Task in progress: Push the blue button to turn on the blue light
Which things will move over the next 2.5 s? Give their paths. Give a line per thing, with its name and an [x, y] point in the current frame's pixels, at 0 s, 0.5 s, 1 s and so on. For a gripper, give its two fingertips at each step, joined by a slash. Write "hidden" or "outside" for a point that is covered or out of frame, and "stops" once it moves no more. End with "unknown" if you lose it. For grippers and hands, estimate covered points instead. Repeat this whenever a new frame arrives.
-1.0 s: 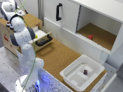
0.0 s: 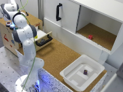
gripper: [14, 22]/[14, 22] [13, 18]/[13, 18] [16, 16]/[13, 17] [23, 16]/[17, 18] [36, 24]/[29, 26] [53, 33]/[45, 33]

